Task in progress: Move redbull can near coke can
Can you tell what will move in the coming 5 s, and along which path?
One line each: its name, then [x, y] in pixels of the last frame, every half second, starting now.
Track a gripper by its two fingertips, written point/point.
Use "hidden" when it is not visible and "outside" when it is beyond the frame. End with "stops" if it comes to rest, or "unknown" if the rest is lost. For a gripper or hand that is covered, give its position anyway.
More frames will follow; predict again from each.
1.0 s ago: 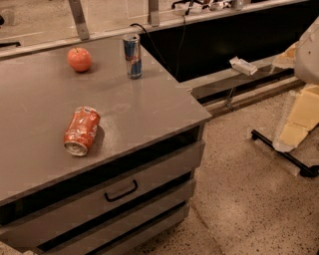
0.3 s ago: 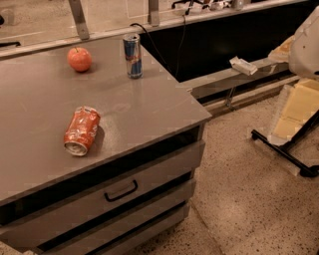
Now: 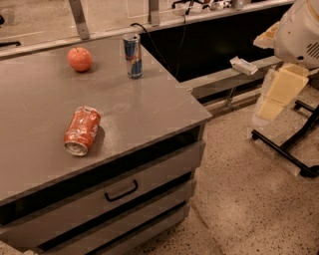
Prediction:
robot gripper with yellow fingers: [259, 123]/[255, 43] [228, 95]/[226, 23] [199, 77]/[200, 10] [197, 75]/[200, 9] [190, 71]/[192, 7] [175, 67]/[180, 8] [159, 68]/[171, 15] [147, 69]/[160, 21] [136, 71]/[150, 27] [130, 70]/[142, 30] [126, 63]/[136, 38]

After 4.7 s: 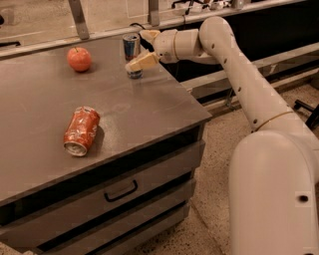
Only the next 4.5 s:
blue and silver Red Bull can: [133, 56] [132, 54] [128, 56] [122, 58] [116, 61] [111, 66] [101, 73] [91, 81] [90, 81] [88, 81]
robot gripper with yellow fingers: [128, 68]/[140, 33] [125, 61]/[134, 40] [121, 60]/[129, 44] [115, 63]/[123, 46] [109, 65]/[117, 48] [105, 72]/[112, 51] [94, 79]/[102, 59] [83, 87]/[92, 66] [82, 88]/[91, 66] [80, 88]/[89, 66]

